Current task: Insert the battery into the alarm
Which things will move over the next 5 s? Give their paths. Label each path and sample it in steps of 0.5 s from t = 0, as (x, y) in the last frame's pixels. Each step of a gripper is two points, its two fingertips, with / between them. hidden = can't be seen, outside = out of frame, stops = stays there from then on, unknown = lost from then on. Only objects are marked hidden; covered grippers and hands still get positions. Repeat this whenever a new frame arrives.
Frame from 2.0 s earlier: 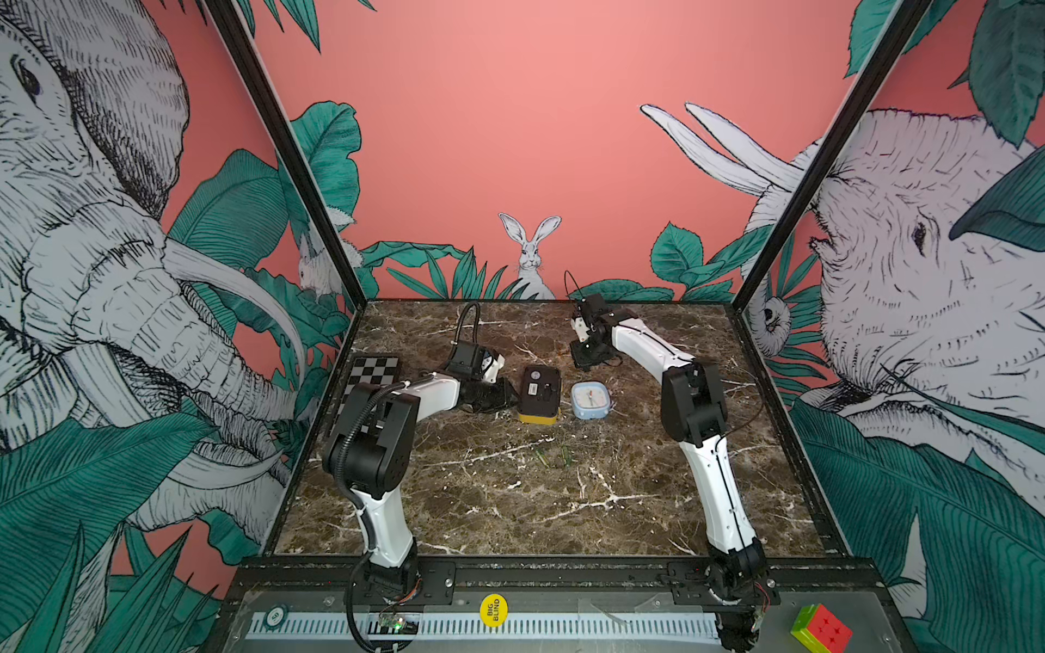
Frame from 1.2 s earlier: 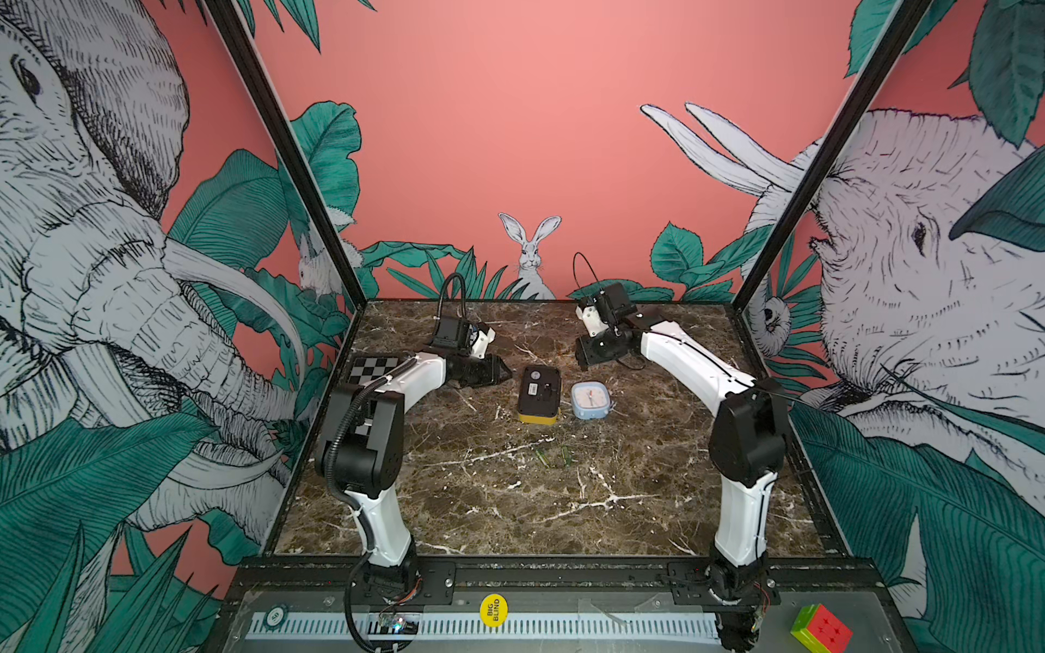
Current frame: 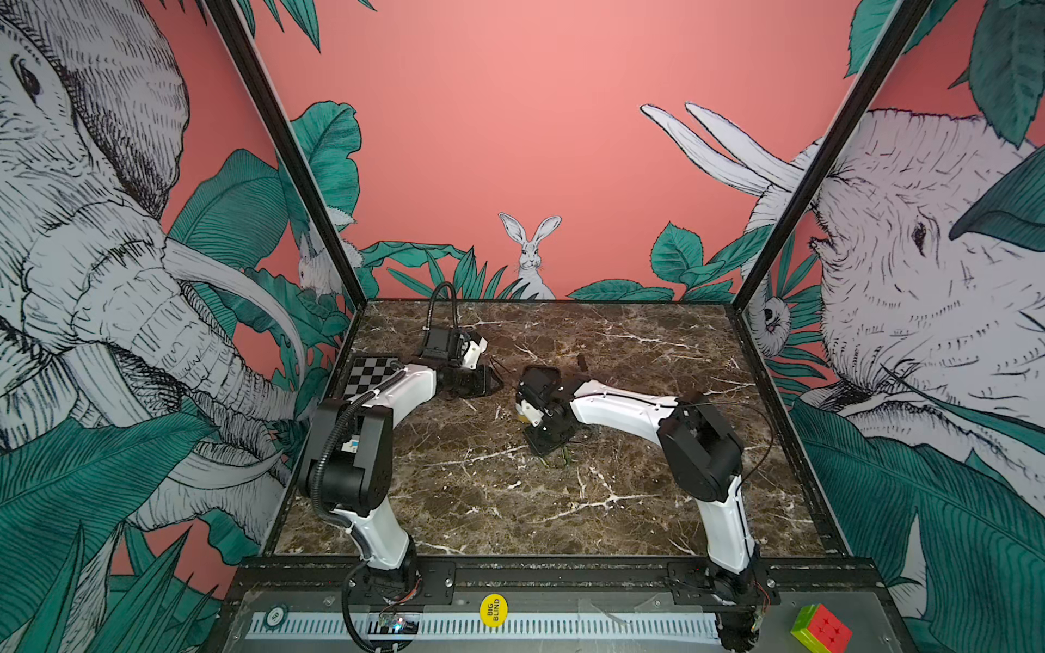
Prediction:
robot's left gripper: (492, 387)/(503, 386) (492, 393)/(502, 391) (492, 393)/(502, 391) (492, 385)/(503, 384) (491, 385)/(502, 383) (490, 386)/(501, 385) (489, 386)/(500, 385) (489, 387)/(500, 385) (498, 392)/(509, 394) (520, 416)/(528, 421) (520, 425)/(525, 430)
robot's right gripper: (532, 454)/(542, 450) (535, 456)/(542, 453) (536, 450)/(538, 449) (540, 356)/(543, 355) (542, 370)/(545, 370) (542, 378)/(545, 378) (543, 383)/(546, 383) (540, 387)/(548, 387) (536, 372)/(556, 372) (556, 342)/(566, 342) (547, 357)/(554, 356)

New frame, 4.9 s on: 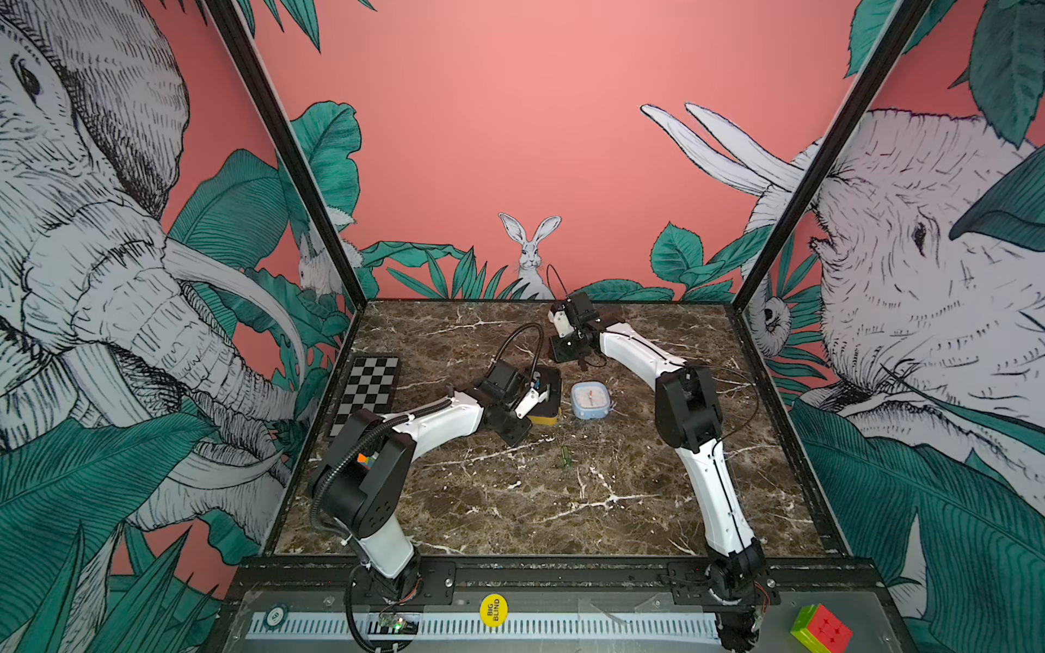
robot's left gripper: (521, 426)/(526, 431) (515, 423)/(522, 428) (498, 405)/(508, 409) (495, 398)/(510, 402) (502, 405)/(516, 408) stops
robot's right gripper: (548, 356)/(555, 355) (550, 370)/(556, 369) (557, 377)/(566, 377) (560, 365)/(571, 364) (540, 392)/(544, 391) (544, 395)/(547, 394) stops

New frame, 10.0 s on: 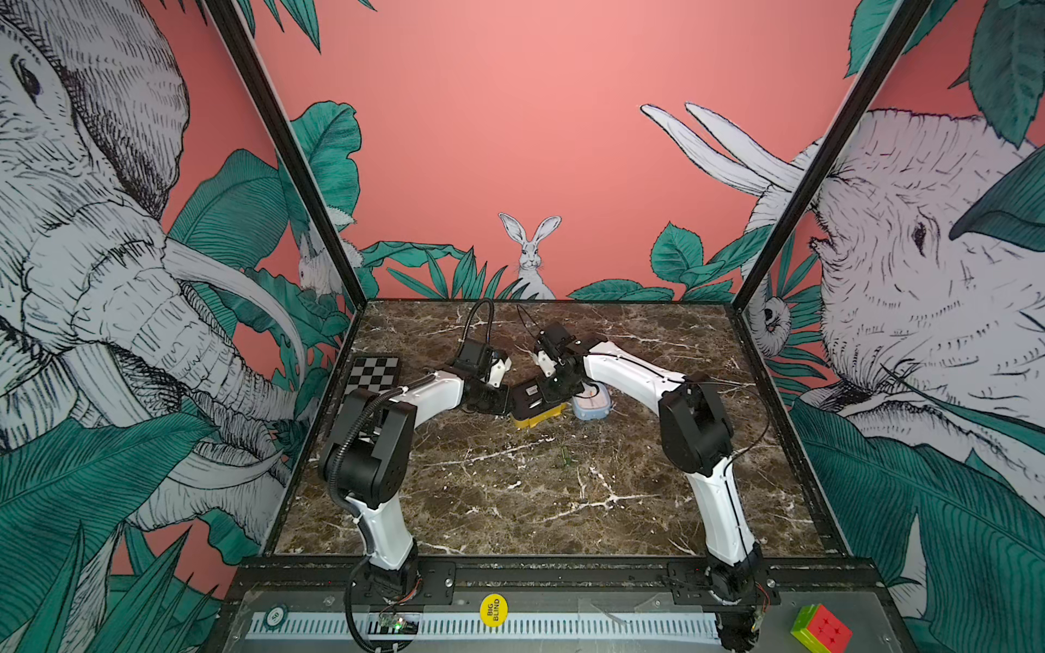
robot's left gripper: (506, 407)/(515, 408) (506, 407)/(515, 407) (506, 407)/(515, 408) (506, 407)/(515, 408) (506, 407)/(515, 408) (506, 407)/(515, 408) (502, 404)/(515, 405) (505, 366)/(521, 367) (512, 383)/(526, 381) (510, 399)/(522, 397) (511, 390)/(522, 388)
robot's right gripper: (545, 402)/(545, 402) (543, 401)/(546, 400) (543, 396)/(547, 395) (543, 398)/(544, 398) (543, 400)/(543, 400) (533, 405)/(533, 405) (529, 386)/(545, 379) (552, 411)/(570, 385) (555, 413)/(569, 383) (552, 391)/(568, 363) (568, 378)/(581, 369)

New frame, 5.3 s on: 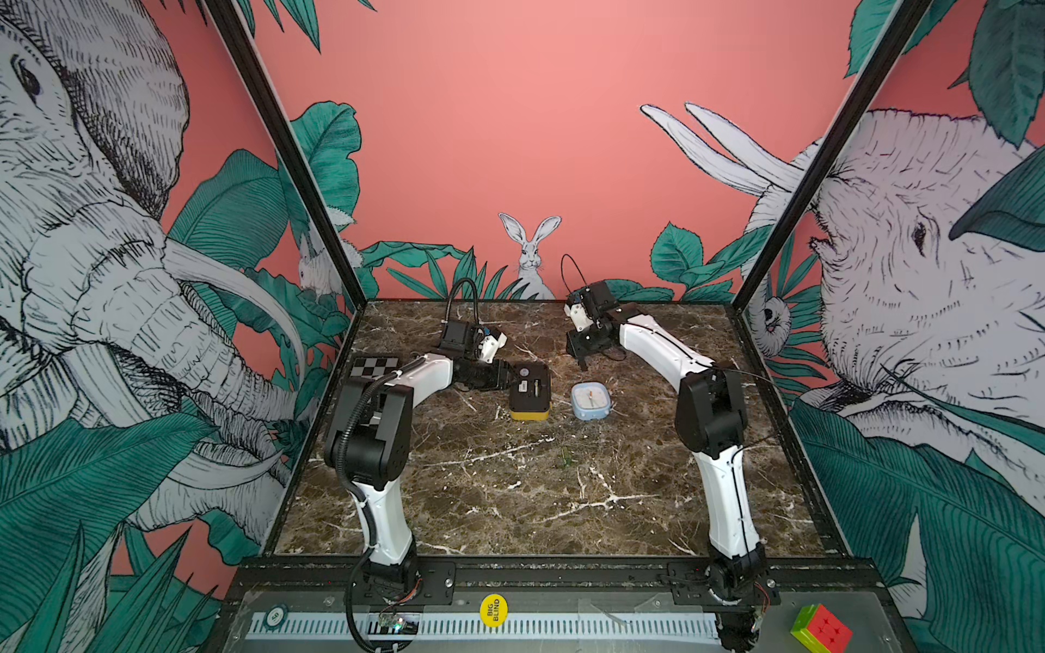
robot's left gripper: (510, 382)/(521, 381) (508, 383)/(519, 382) (508, 383)/(519, 382) (508, 383)/(519, 382) (508, 381)/(519, 380) (508, 382)/(519, 380) (508, 382)/(519, 380) (506, 355)/(520, 355) (524, 328)/(537, 332) (530, 332)/(537, 335) (533, 331)/(540, 333)
robot's right gripper: (565, 350)/(575, 348) (572, 364)/(575, 363) (574, 364)/(579, 363) (574, 360)/(579, 359) (579, 356)/(584, 355) (579, 363)/(582, 362) (577, 363)/(577, 363) (556, 333)/(557, 333) (540, 312)/(540, 312) stops

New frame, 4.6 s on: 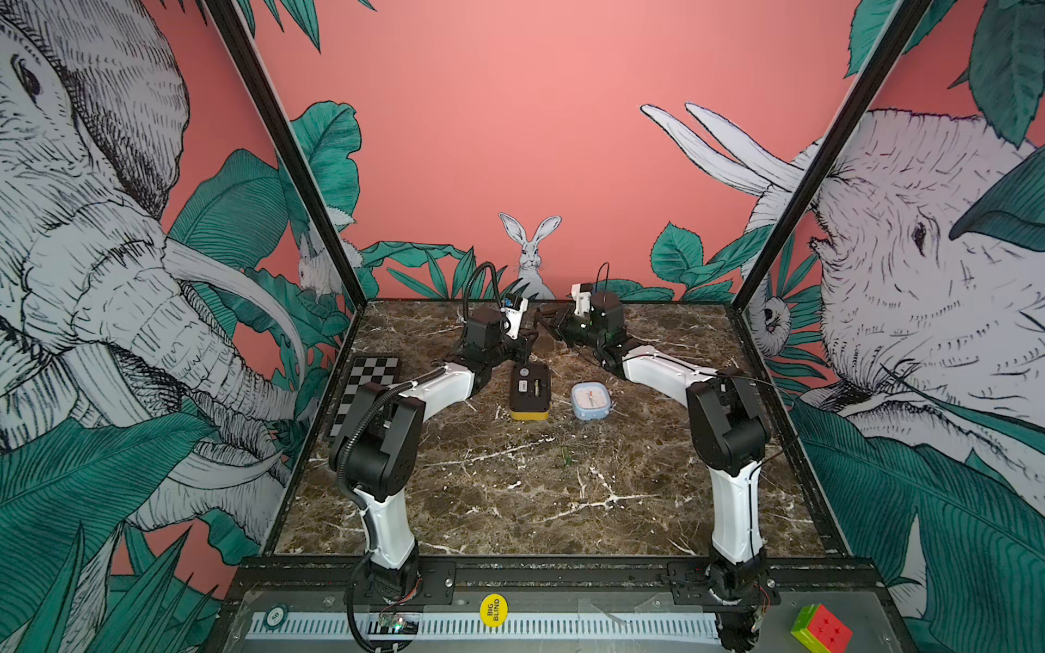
robot's left gripper: (532, 332)/(538, 334) (533, 331)/(540, 333) (534, 329)/(538, 331) (536, 330)/(536, 330) (559, 346)/(559, 346) (576, 358)/(576, 358) (568, 369)/(568, 369) (565, 364)/(579, 379) (519, 331)/(541, 337) (495, 358)/(513, 356) (498, 363)/(516, 360)
robot's right gripper: (535, 317)/(535, 317) (535, 318)/(535, 318) (534, 321)/(534, 321) (536, 320)/(540, 329) (615, 309)/(629, 323) (624, 349)/(642, 359) (618, 352)/(635, 363) (616, 349)/(635, 358) (588, 348)/(602, 353) (568, 370)/(580, 374) (572, 366)/(580, 371)

